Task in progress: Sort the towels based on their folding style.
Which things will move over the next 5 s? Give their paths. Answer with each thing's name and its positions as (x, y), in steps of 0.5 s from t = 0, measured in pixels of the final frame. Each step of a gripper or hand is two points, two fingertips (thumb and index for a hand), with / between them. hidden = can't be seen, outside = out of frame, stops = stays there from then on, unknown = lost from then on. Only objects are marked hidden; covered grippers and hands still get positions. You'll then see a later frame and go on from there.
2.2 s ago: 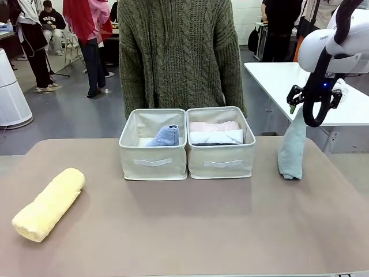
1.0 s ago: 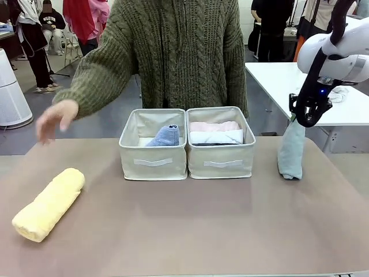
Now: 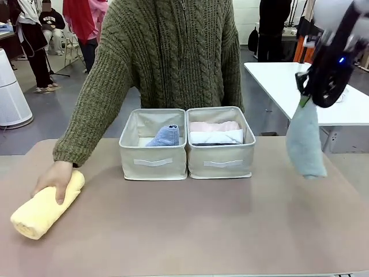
rolled yellow towel: (48, 204) (96, 143) (143, 83) (190, 85) (227, 104) (226, 122) (222, 136) (221, 150) (220, 155) stops
light teal folded towel: (304, 140) (282, 140) (260, 140) hidden hidden (368, 137) (368, 141) (368, 141) (368, 141) (343, 139) (310, 136)
human hand on the left: (60, 203)/(33, 197) (98, 138)/(86, 144) (135, 74)/(138, 91) (184, 76)/(191, 91) (227, 95)/(234, 105) (228, 111)/(234, 124) (225, 127)/(230, 142) (226, 140)/(229, 151) (227, 142)/(228, 153) (207, 121)/(209, 131) (183, 93)/(184, 103)
human hand on the right: outside outside outside outside (243, 107)/(244, 114) (216, 113)/(220, 122) (213, 127)/(220, 136) (213, 133)/(222, 143) (214, 134)/(224, 144) outside outside
robot's right gripper: (309, 106)/(303, 105) (333, 88)/(326, 89) (267, 104)/(261, 105) (301, 85)/(295, 86) outside outside outside outside outside outside outside

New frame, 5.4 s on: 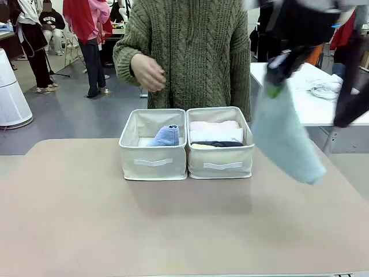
light teal folded towel: (283, 133) (254, 126) (224, 119) (195, 113) (167, 98) (165, 92) (163, 88) (156, 80) (153, 90) (152, 102) (151, 112)
robot's right gripper: (283, 90)/(278, 93) (237, 102)/(233, 106) (236, 105)/(232, 109) (185, 84)/(184, 88) (151, 71)/(151, 74) (148, 69)/(149, 72) (147, 62)/(147, 66) (144, 54)/(144, 58) (145, 64)/(145, 67) (144, 79)/(144, 82) (145, 91)/(145, 94)

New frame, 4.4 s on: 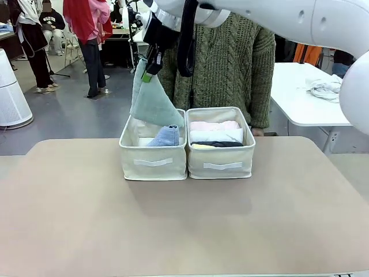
light teal folded towel: (152, 100) (151, 110) (150, 119) (149, 127) (149, 130) (148, 134) (148, 135) (146, 134) stops
robot's right gripper: (145, 77)/(145, 80) (145, 89)/(145, 92) (144, 100)/(144, 103) (143, 110)/(143, 112) (141, 122)/(141, 124) (141, 121)/(142, 126) (141, 120)/(142, 127) (142, 116)/(143, 127) (142, 115)/(143, 127) (145, 107)/(144, 118) (145, 105)/(145, 117)

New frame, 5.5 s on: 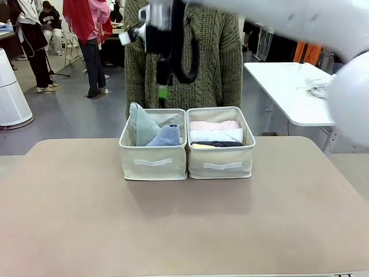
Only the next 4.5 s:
robot's right gripper: (169, 86)/(163, 97) (238, 88)/(227, 102) (288, 96)/(281, 112) (287, 94)/(281, 110) (288, 94)/(282, 109) (318, 56)/(325, 66) outside outside outside outside

